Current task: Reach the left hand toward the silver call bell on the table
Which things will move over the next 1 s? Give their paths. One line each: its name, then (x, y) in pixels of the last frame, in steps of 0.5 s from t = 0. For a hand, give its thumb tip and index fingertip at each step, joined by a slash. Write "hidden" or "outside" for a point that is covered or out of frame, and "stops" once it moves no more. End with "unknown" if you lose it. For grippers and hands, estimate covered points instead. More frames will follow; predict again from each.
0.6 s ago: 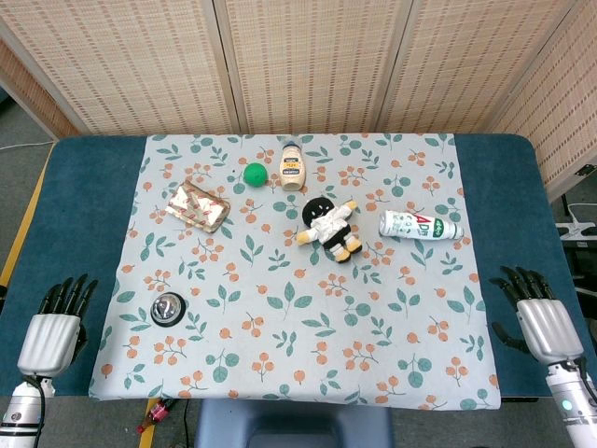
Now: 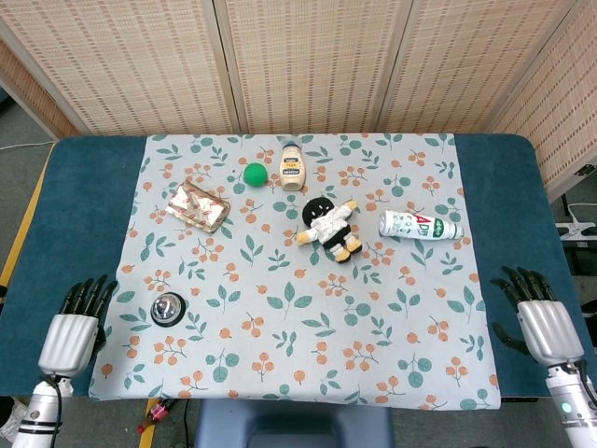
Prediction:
left robot hand: (101, 328)/(117, 282) (161, 321)/(177, 279) (173, 328)/(190, 291)

